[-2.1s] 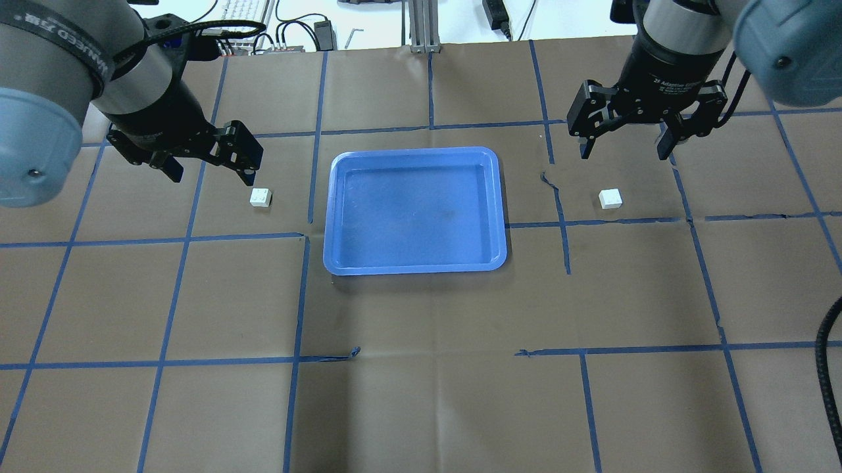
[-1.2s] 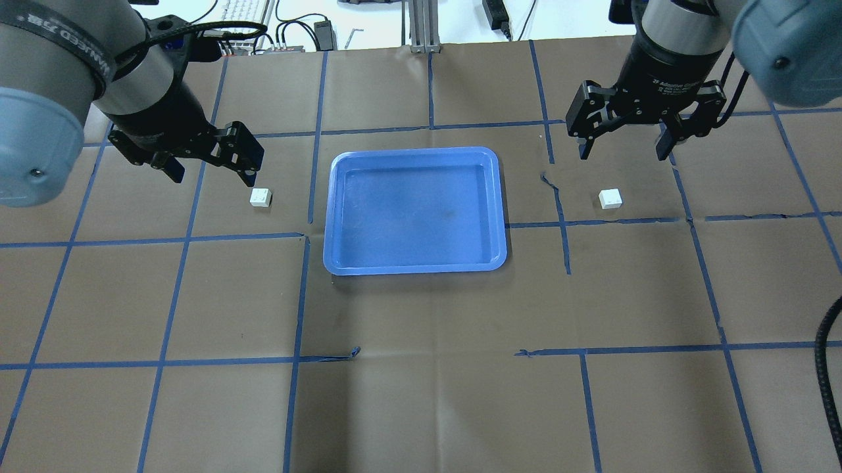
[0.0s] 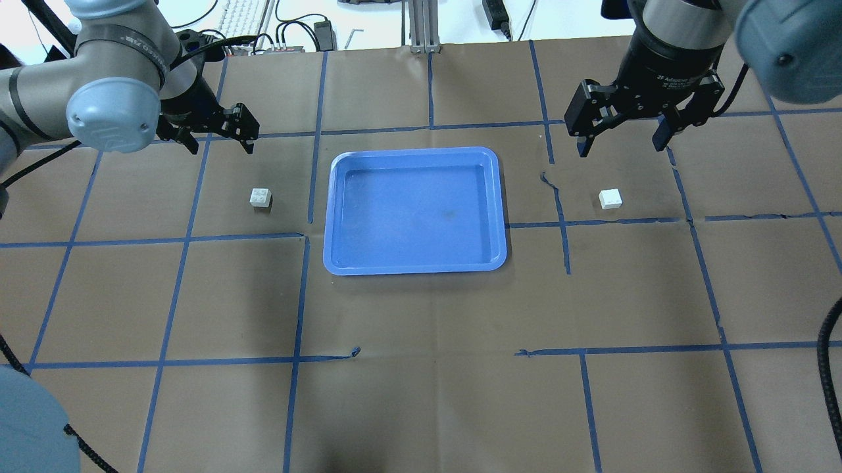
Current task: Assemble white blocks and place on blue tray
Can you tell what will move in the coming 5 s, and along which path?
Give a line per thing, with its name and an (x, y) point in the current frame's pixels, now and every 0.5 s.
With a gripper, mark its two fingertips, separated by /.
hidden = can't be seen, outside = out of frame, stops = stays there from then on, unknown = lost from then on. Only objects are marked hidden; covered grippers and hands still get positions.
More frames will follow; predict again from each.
white block: (261, 198) (261, 198) (261, 198) (261, 198) (266, 188) (282, 180) (341, 186) (360, 193) hidden hidden hidden
robot's left gripper: (197, 149)/(248, 149) (226, 165)/(270, 166) (238, 187)/(279, 189) (251, 195)/(275, 196) (253, 187)/(269, 188) (280, 175)/(296, 178) (340, 180)/(354, 189) (370, 185)/(377, 199) (392, 187)/(393, 203) (405, 205)/(405, 221) (410, 211)/(410, 231)
robot's right gripper: (584, 152)/(653, 147) (594, 161)/(651, 136) (619, 150)/(645, 105) (668, 124)/(659, 77) (665, 122)/(650, 78) (643, 150)/(630, 107) (626, 181)/(617, 139) (617, 199)/(607, 159) (613, 215)/(601, 176) (615, 214)/(606, 179) (612, 204)/(608, 187)

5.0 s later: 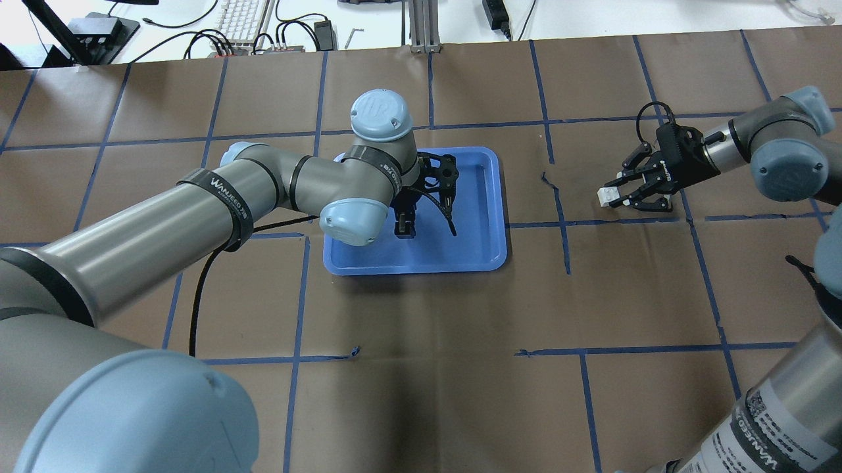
white block: (608, 196) (609, 195) (607, 171) (546, 170) (500, 171) (443, 193) (437, 208) (428, 214) (422, 218) stops
robot's left gripper: (410, 210)/(410, 232) (407, 183)/(406, 225) (368, 165)/(376, 214) (313, 174)/(350, 219) (262, 170)/(320, 196) (200, 170)/(269, 175) (183, 179)/(254, 176) stops
robot's right gripper: (612, 204)/(608, 187) (616, 194)/(613, 179) (611, 179)/(607, 163) (545, 177)/(542, 161) (477, 181)/(477, 165) (443, 201)/(444, 186) (435, 220)/(437, 205) (428, 222)/(430, 207) (423, 224)/(424, 209) stops

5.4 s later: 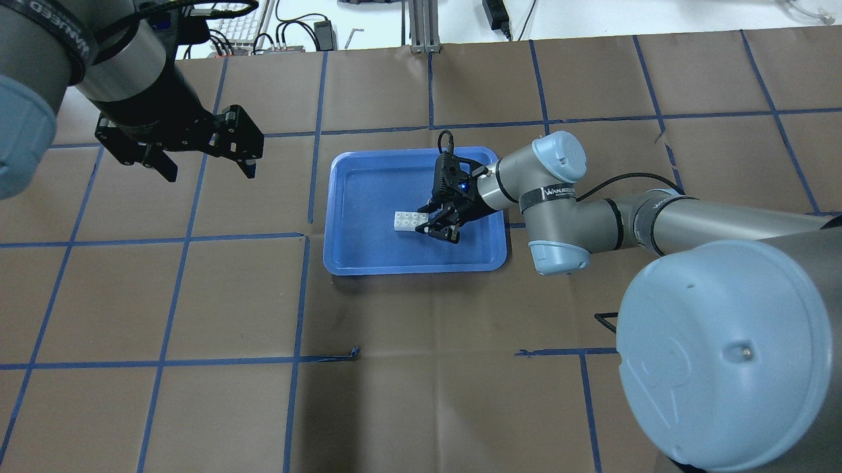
robot's right gripper: (420, 229)/(422, 213) (419, 229)/(421, 213) (419, 228)/(421, 213) (419, 228)/(421, 213) (419, 228)/(421, 213) (419, 229)/(421, 212) (419, 229)/(422, 207) (427, 202)/(437, 165) (471, 166)/(490, 133) (532, 142)/(572, 119) (583, 138)/(647, 133)

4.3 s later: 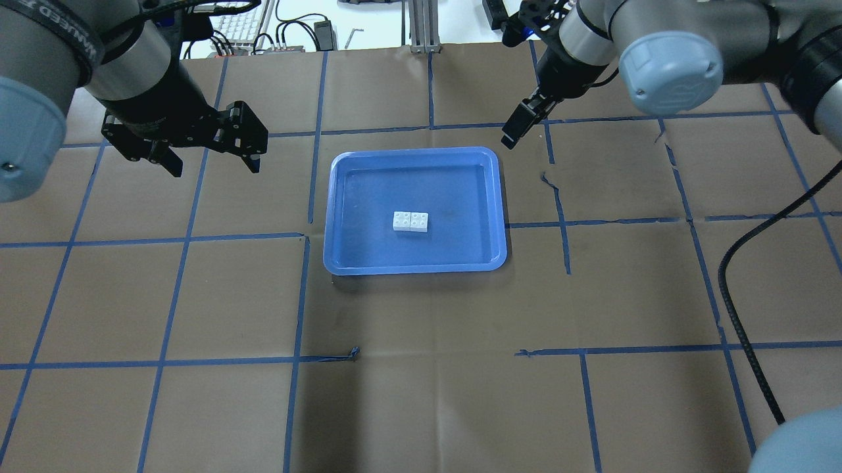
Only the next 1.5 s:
robot's right gripper: (510, 145)/(542, 118) (575, 140)/(632, 128) (576, 135)/(647, 138) (575, 138)/(646, 142)

